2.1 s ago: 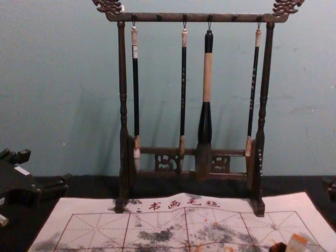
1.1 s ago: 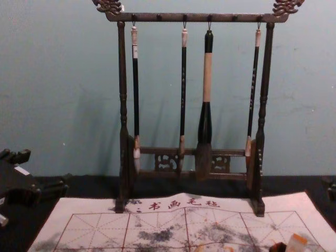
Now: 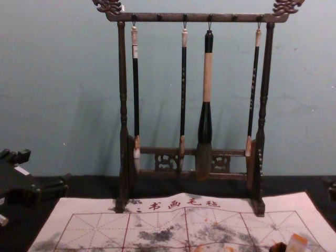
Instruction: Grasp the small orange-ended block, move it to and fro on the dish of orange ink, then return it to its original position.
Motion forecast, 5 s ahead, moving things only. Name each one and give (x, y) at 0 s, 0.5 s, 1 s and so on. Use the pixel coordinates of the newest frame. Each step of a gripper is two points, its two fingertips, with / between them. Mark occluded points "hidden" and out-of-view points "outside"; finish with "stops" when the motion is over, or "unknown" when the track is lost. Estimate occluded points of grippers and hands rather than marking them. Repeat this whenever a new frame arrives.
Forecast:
orange-ended block: (295, 246) (295, 246) (295, 246) (295, 246) (295, 246) (295, 246) (295, 246) (295, 246) (296, 245) (297, 245) (297, 238)
robot's right gripper: (328, 180)/outside (324, 171)/outside (305, 215)/(335, 183) (296, 245)/(322, 212) outside/(317, 227) outside/(315, 230) outside/(315, 230) outside/(311, 233) (300, 249)/(307, 240) (304, 247)/(307, 243) (304, 247)/(307, 243)

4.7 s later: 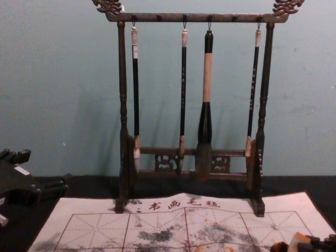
orange-ended block: (297, 245) (298, 232) (299, 220) (300, 207) (272, 219) (243, 232) (228, 239) (216, 243) (203, 247) (193, 249) (188, 248)
robot's right gripper: (304, 247)/(307, 243) (303, 248)/(306, 245) (307, 234)/(309, 230) (313, 195)/(316, 192) (281, 190)/(283, 187) (248, 224)/(250, 220) (236, 230)/(237, 225) (222, 239)/(223, 234) (208, 246)/(209, 240) outside/(200, 247) (193, 250)/(194, 244)

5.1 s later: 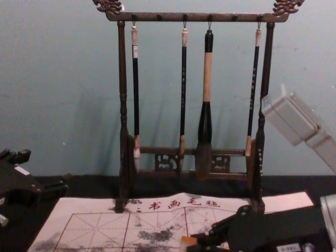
orange-ended block: (187, 248) (195, 246) (202, 244) (208, 244) (212, 250) (203, 250) (195, 248) (196, 246) (206, 245) (207, 246) (197, 249)
robot's right gripper: (192, 249)/(194, 244) (193, 245)/(195, 240) (204, 237)/(206, 232) (215, 240)/(216, 235) outside/(218, 250) outside (199, 251)/(200, 245) (200, 244)/(201, 239) (211, 239)/(212, 234) (213, 245)/(214, 239) outside/(202, 249)

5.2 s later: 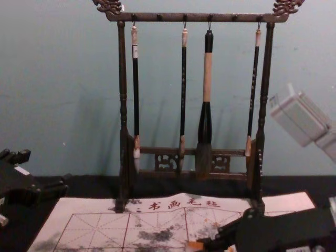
orange-ended block: (193, 249) (192, 246) (203, 244) (208, 247) (200, 249) (198, 246) (209, 243) (210, 244) (213, 233) (241, 205) (274, 208)
robot's right gripper: outside/(200, 249) (197, 244)/(198, 239) (209, 239)/(210, 234) (213, 248)/(214, 243) outside/(205, 250) (202, 243)/(203, 238) (217, 239)/(218, 234) (214, 242)/(216, 236) (217, 222)/(219, 217) (251, 189)/(253, 185) (285, 199)/(287, 194)

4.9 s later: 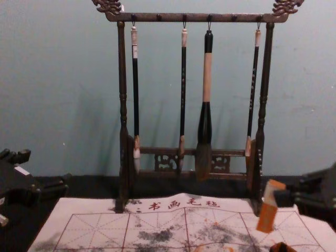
orange-ended block: (270, 206) (290, 218) (294, 227) (293, 235) (291, 239) (289, 242) (289, 244) (291, 244) (293, 244) (295, 244) (297, 245)
robot's right gripper: (280, 195)/(281, 191) (299, 206)/(301, 201) (305, 214)/(306, 210) (300, 222)/(302, 218) (298, 232)/(300, 228) (296, 238)/(298, 234) (294, 241)/(296, 237) (294, 241)/(297, 237) (292, 243)/(296, 235) (285, 251)/(299, 227) outside/(303, 223)

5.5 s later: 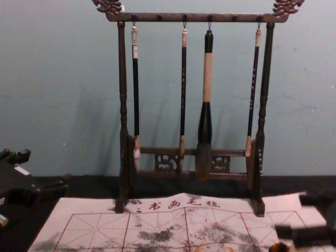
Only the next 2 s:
robot's right gripper: (279, 227)/(302, 196) (307, 180)/outside (323, 224)/outside stops

